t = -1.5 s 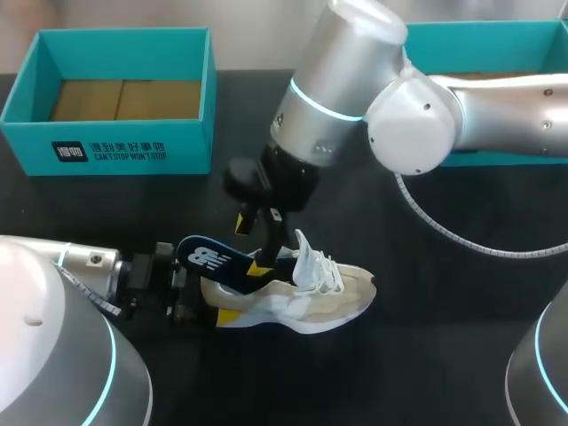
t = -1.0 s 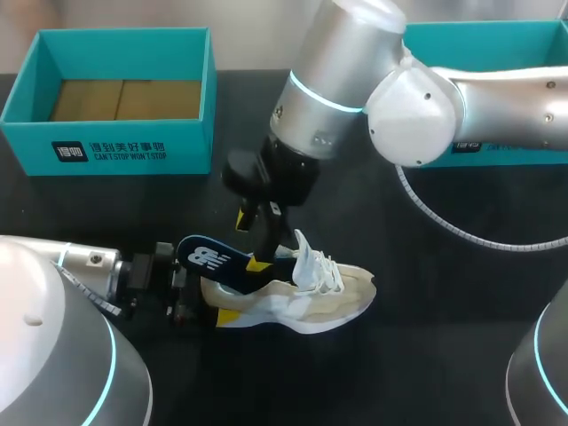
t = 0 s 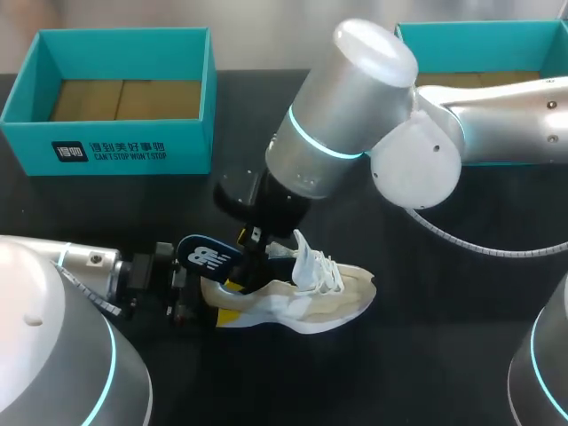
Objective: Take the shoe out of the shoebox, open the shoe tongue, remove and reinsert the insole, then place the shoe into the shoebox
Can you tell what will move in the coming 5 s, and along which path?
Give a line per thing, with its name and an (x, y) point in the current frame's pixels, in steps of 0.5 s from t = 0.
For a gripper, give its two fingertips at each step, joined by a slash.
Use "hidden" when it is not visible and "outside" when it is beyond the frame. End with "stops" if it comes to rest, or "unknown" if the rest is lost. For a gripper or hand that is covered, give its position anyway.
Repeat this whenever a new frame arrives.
black and blue insole: (251, 269) (251, 269) (251, 269) (251, 269) (251, 269) (251, 269) (249, 269) (235, 254) (233, 254) (211, 226) (221, 226)
robot's right gripper: (227, 281)/(239, 242) (233, 287)/(245, 245) (241, 277)/(250, 238) (238, 280)/(246, 244) (234, 280)/(240, 253) (230, 278)/(235, 262) (230, 269)/(231, 268) (212, 246)/(212, 244) (211, 246)/(211, 245) (187, 216)/(187, 215) (204, 220)/(204, 219)

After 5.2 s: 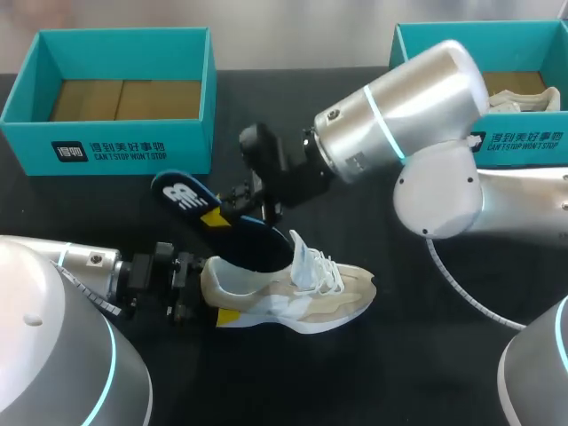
black and blue insole: (225, 225) (238, 197) (251, 168) (280, 150) (309, 132) (338, 114) (344, 134) (350, 154) stops
robot's left gripper: (239, 272)/(237, 307) (239, 272)/(237, 307) (239, 272)/(237, 307) (239, 272)/(237, 307) (239, 272)/(237, 307) (239, 272)/(237, 307) (239, 272)/(237, 307) (239, 272)/(237, 307) (236, 271)/(234, 311) (222, 272)/(220, 312) (216, 270)/(217, 310)
robot's right gripper: (202, 216)/(202, 214) (202, 163)/(202, 161) (231, 154)/(230, 153) (258, 109)/(257, 108) (286, 113)/(286, 112) (316, 91)/(315, 89) (334, 117)/(334, 116) (331, 133)/(330, 132) stops

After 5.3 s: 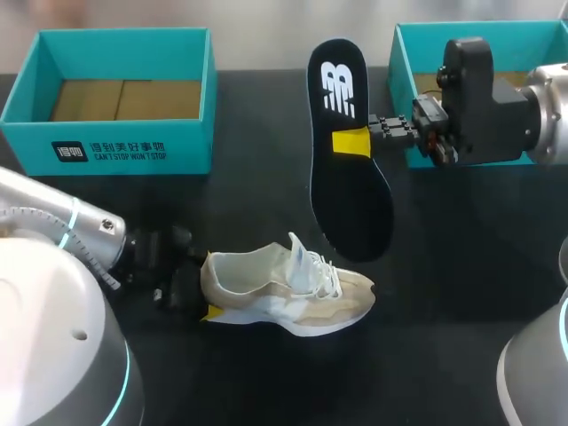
robot's left gripper: (217, 266)/(218, 306) (217, 263)/(216, 302) (211, 262)/(208, 302) (212, 261)/(205, 303) (201, 257)/(193, 299) (204, 255)/(193, 298) (204, 220)/(195, 264) (229, 215)/(220, 259) (253, 218)/(246, 259) (265, 238)/(260, 268) (264, 254)/(262, 269)

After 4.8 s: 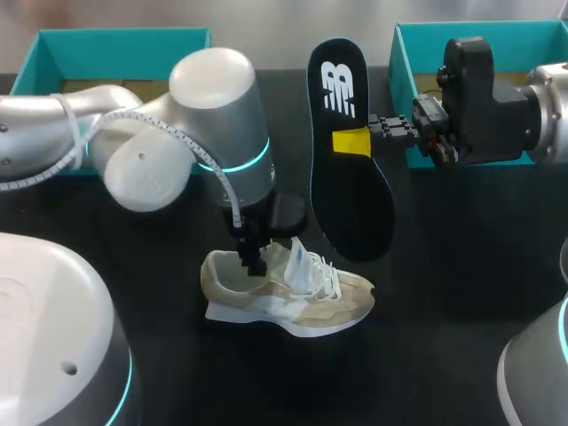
beige and white sneaker: (285, 289) (286, 288) (277, 292) (265, 293) (246, 300) (233, 312) (233, 317) (242, 316) (252, 315) (258, 315) (258, 315)
robot's left gripper: (265, 246)/(261, 271) (265, 262)/(264, 264) (265, 258)/(264, 260) (252, 253)/(250, 255) (245, 256)/(242, 258) (240, 265)/(237, 266) (249, 278)/(246, 278) (260, 281)/(257, 282) (269, 281)/(266, 282) (278, 283)/(275, 283) (288, 281)/(275, 283)

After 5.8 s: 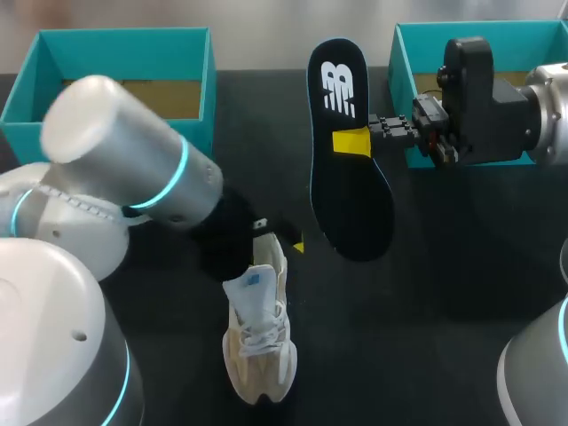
black and blue insole: (350, 154) (350, 154) (350, 154) (350, 154) (356, 146) (364, 123) (359, 101) (349, 84) (332, 78) (314, 71) (295, 79)
robot's left gripper: (298, 241)/(253, 255) (273, 181)/(239, 207) (247, 136)/(228, 168) (222, 93)/(218, 133) (221, 79)/(220, 120) (220, 79)/(220, 120) (220, 79)/(220, 120) (220, 78)/(220, 119) (220, 78)/(220, 119) (219, 76)/(219, 117) (228, 75)/(232, 112)
robot's right gripper: (330, 134)/(330, 133) (330, 134)/(330, 133) (330, 134)/(330, 133) (330, 134)/(330, 133) (331, 133)/(331, 132) (353, 79)/(353, 79) (339, 59)/(339, 60) (329, 46)/(329, 47) (315, 38)/(315, 39) (299, 30)/(299, 31) (282, 40)/(282, 42)

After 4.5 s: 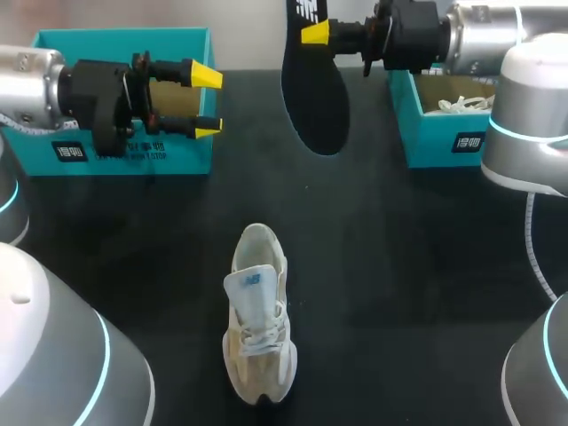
black and blue insole: (314, 71) (295, 79) (284, 81) (283, 80) (283, 79) (284, 75) (265, 102) (225, 130) (219, 129) (212, 128) (208, 128)
robot's left gripper: (219, 76)/(219, 117) (228, 75)/(232, 112) (243, 63)/(245, 100) (265, 59)/(265, 89) (277, 68)/(276, 81) (279, 76)/(279, 78) (259, 96)/(259, 99) (218, 120)/(218, 123) (202, 133)/(203, 136) (203, 130)/(203, 134) (199, 119)/(200, 123)
robot's right gripper: (299, 30)/(299, 31) (282, 40)/(282, 42) (268, 41)/(268, 43) (268, 41)/(268, 42) (268, 41)/(268, 42) (268, 42)/(268, 43) (281, 37)/(280, 70) (295, 47)/(294, 91) stops

